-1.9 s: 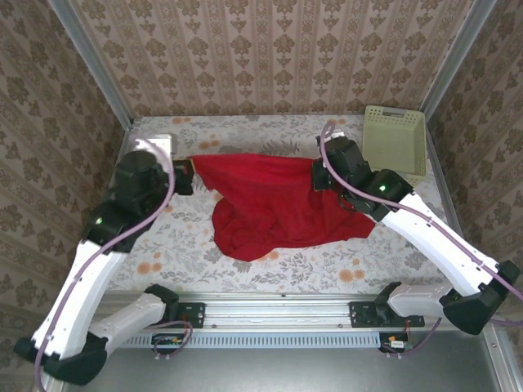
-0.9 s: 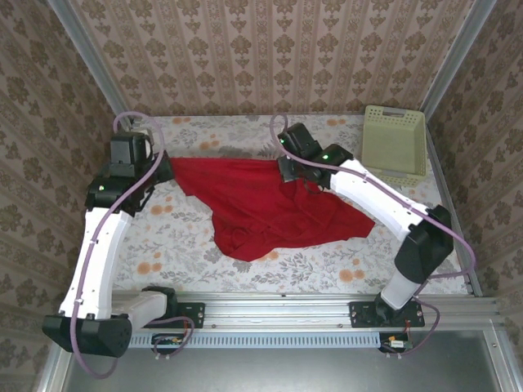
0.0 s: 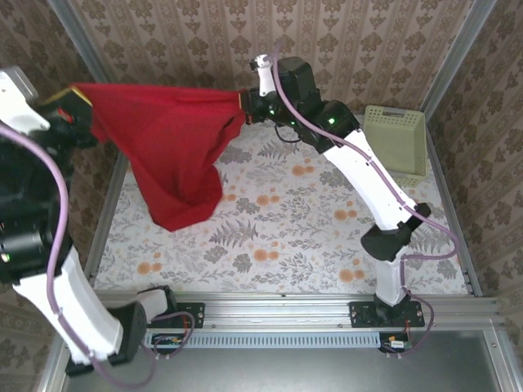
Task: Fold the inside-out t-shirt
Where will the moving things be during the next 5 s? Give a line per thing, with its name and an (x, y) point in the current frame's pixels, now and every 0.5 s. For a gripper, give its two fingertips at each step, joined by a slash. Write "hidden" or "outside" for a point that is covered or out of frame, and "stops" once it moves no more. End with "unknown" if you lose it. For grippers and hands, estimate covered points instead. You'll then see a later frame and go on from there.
red t-shirt: (166, 140) (244, 192) (254, 195) (258, 198) (258, 198) (256, 198) (260, 198) (271, 203) stops
robot's left gripper: (77, 87)/(77, 87) (257, 187)/(257, 187) (294, 220)/(309, 226) (182, 212)/(202, 206) (183, 220)/(199, 216) (178, 211)/(178, 211) (181, 192)/(181, 192) (186, 173)/(196, 169) (198, 205)/(217, 205) (192, 219)/(205, 220) (192, 217)/(194, 217)
robot's right gripper: (244, 96)/(244, 95) (309, 152)/(310, 152) (325, 163)/(337, 164) (315, 197)/(337, 198) (316, 240)/(335, 242) (331, 241)/(331, 241) (363, 228)/(364, 228) (382, 227)/(383, 227) (380, 223)/(380, 223) (382, 221)/(383, 221) (384, 221)/(385, 221)

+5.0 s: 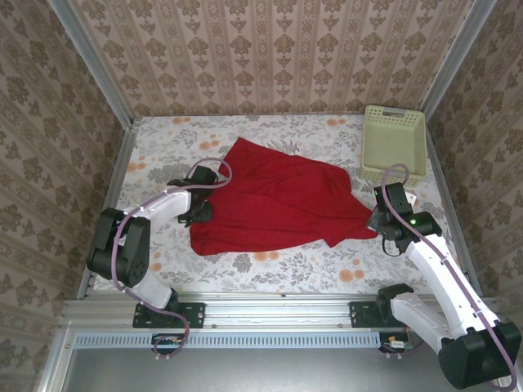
red t-shirt: (275, 203) (268, 197) (278, 183) (289, 171) (301, 158) (295, 162) (284, 170) (274, 178) (267, 104) (266, 144) (271, 184)
robot's left gripper: (192, 217)/(194, 217) (190, 195)/(190, 195) (138, 142)/(138, 142) (169, 131)/(169, 131) (134, 109)/(134, 109) (159, 156)/(159, 156) (136, 173)/(136, 173) (165, 141)/(165, 141) (100, 54)/(100, 54) (165, 165)/(165, 165) (184, 240)/(184, 240)
robot's right gripper: (384, 221)/(385, 221) (387, 205)/(387, 205) (426, 156)/(427, 156) (413, 116)/(414, 116) (473, 106)/(474, 106) (389, 150)/(390, 150) (416, 168)/(417, 168) (362, 122)/(362, 122) (388, 19)/(389, 20) (347, 139)/(347, 139) (364, 235)/(364, 235)

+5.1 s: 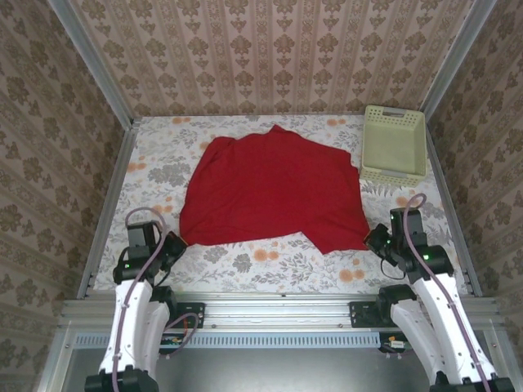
red t-shirt: (272, 190) (275, 197) (277, 203) (279, 210) (277, 210) (274, 210) (272, 211) (272, 212) (272, 213) (272, 218) (271, 229)
robot's left gripper: (183, 244)/(183, 244) (172, 256)/(176, 250) (163, 213)/(178, 198) (204, 150)/(224, 147) (228, 152)/(243, 153) (212, 157)/(215, 157) (204, 157)/(206, 157) (195, 154)/(205, 153) (200, 155)/(205, 154) (195, 159)/(195, 159) (199, 165)/(199, 165)
robot's right gripper: (369, 238)/(370, 238) (383, 244)/(388, 249) (372, 204)/(394, 220) (320, 172)/(343, 177) (312, 177)/(333, 180) (328, 198)/(347, 203) (341, 219)/(357, 227) (326, 185)/(347, 190) (306, 166)/(326, 167) (324, 194)/(340, 197) (325, 208)/(344, 210)

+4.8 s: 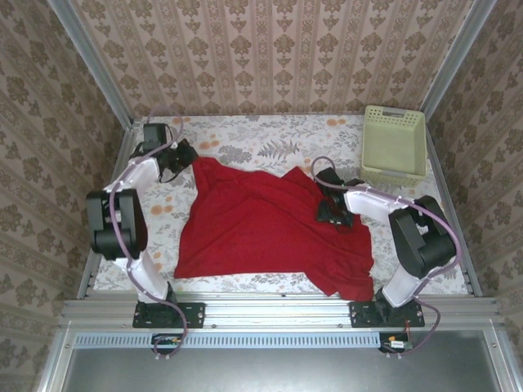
red t-shirt: (270, 228) (271, 231) (273, 232) (274, 233) (278, 233) stops
robot's left gripper: (196, 156)/(196, 156) (201, 176)/(201, 176) (198, 180)/(198, 180) (192, 200)/(192, 200) (189, 225)/(205, 219) (195, 212)/(211, 211) (167, 210)/(172, 207) (209, 204)/(220, 204) (206, 212)/(214, 213) (204, 212)/(218, 214) (203, 214)/(212, 215)
robot's right gripper: (325, 217)/(342, 220) (308, 165)/(326, 167) (294, 170)/(305, 170) (329, 165)/(329, 165) (335, 174)/(336, 174) (343, 170)/(344, 170) (363, 174)/(364, 174) stops

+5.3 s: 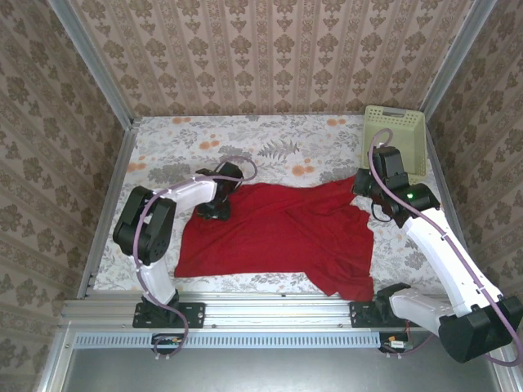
red t-shirt: (280, 233) (280, 233) (280, 233) (280, 233) (280, 232) (278, 226) (278, 212) (273, 203) stops
robot's left gripper: (205, 215)/(217, 217) (210, 212)/(220, 214) (213, 215)/(221, 216) (211, 213)/(215, 214) (209, 212)/(209, 212) (174, 157)/(174, 157) (180, 144)/(180, 144) (185, 146)/(191, 142) (194, 147)/(207, 142) (197, 149)/(197, 149) (193, 129)/(193, 129)
robot's right gripper: (364, 178)/(365, 178) (364, 178)/(365, 178) (365, 178)/(365, 178) (365, 178)/(365, 178) (365, 178)/(366, 178) (361, 148)/(362, 148) (359, 113)/(360, 113) (347, 111)/(348, 111) (344, 112)/(345, 112) (344, 114)/(344, 114) (348, 106)/(348, 106)

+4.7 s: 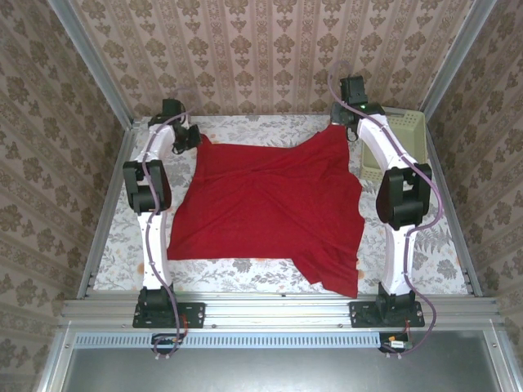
red t-shirt: (273, 204) (271, 199) (270, 192) (261, 180) (261, 184) (262, 198) (262, 201) stops
robot's left gripper: (198, 144)/(198, 144) (195, 125)/(195, 125) (192, 117)/(192, 117) (173, 112)/(173, 112) (175, 120)/(175, 120) (176, 142)/(176, 142) (171, 163)/(171, 163) (161, 189)/(168, 179) (172, 156)/(184, 148) (177, 163)/(184, 159) (176, 166)/(176, 166)
robot's right gripper: (344, 113)/(345, 113) (351, 104)/(351, 104) (353, 101)/(353, 101) (346, 86)/(346, 86) (335, 96)/(335, 96) (335, 141)/(335, 141) (341, 186)/(342, 186) (335, 193)/(348, 198) (314, 164)/(328, 167) (308, 178)/(312, 178) (307, 185)/(308, 185)

